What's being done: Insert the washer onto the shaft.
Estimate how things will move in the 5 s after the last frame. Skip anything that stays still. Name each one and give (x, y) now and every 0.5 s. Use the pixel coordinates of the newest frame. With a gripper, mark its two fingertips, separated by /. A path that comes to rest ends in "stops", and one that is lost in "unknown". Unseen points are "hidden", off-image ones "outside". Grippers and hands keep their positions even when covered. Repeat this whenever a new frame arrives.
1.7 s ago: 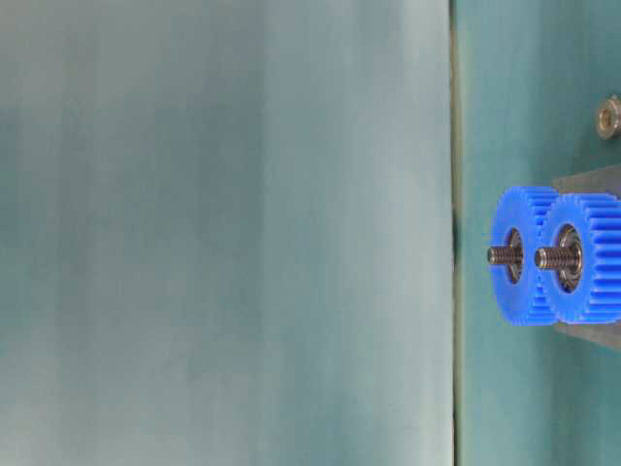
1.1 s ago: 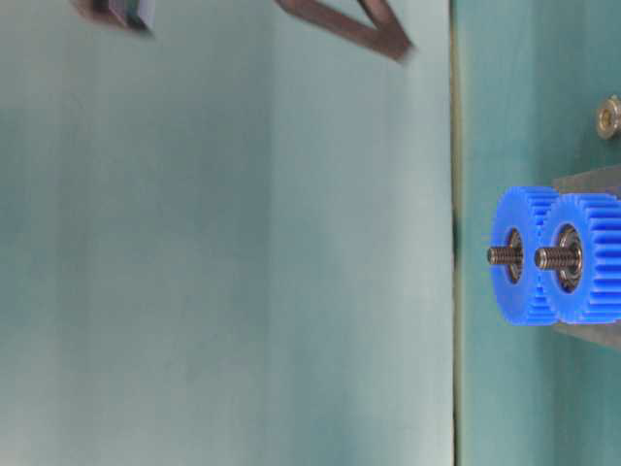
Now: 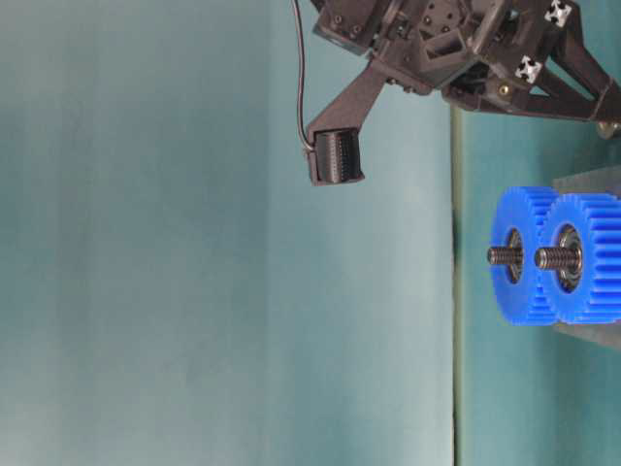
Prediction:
metal washer: (609, 117) (609, 117) (610, 118) (539, 165) (481, 210) (479, 244) (484, 255) (487, 256) (499, 257) (508, 256) (511, 255)
robot's right gripper: outside/(583, 120) outside/(592, 126) outside/(606, 129) (530, 175)/(512, 174) (477, 215)/(462, 212) (483, 258)/(468, 250) (482, 271)/(468, 262) (488, 270)/(473, 261) (502, 270)/(486, 261) (503, 275)/(479, 260) (430, 290)/(407, 266)

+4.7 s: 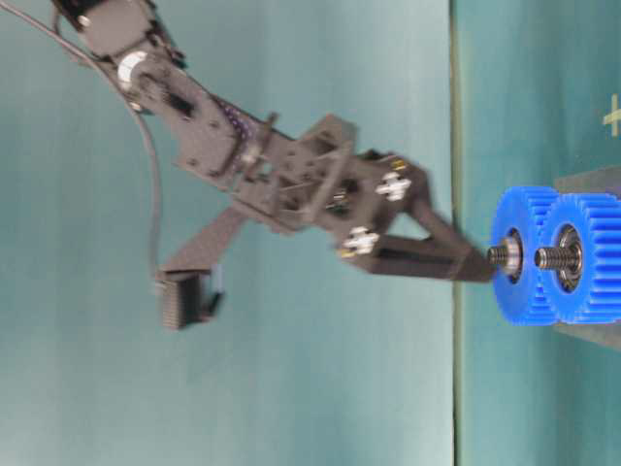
metal washer: hidden hidden hidden hidden hidden (562, 153) (532, 222) (530, 256) (540, 260) (546, 261) (557, 260)
robot's right gripper: (498, 284)/(463, 260) (415, 233)/(394, 218) outside/(564, 77) outside outside (613, 106)/(585, 116) (528, 223)/(505, 225) (538, 257)/(514, 255) (549, 262)/(524, 260) (555, 263)/(530, 261) (566, 264)/(522, 260)

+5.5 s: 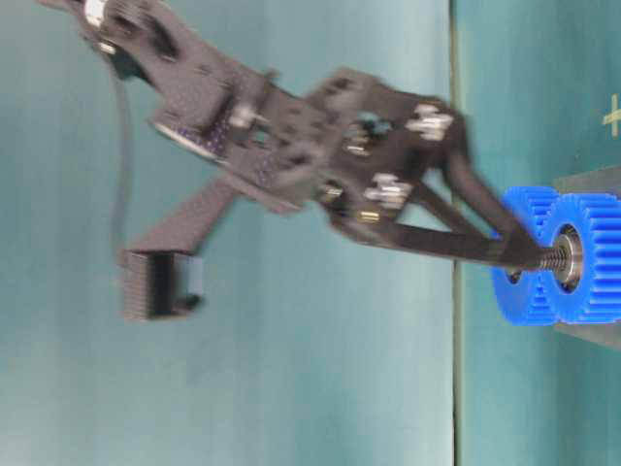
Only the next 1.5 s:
robot's right gripper: (548, 272)/(492, 265) (443, 248)/(407, 245) (404, 202)/(376, 209) (371, 145)/(350, 163)

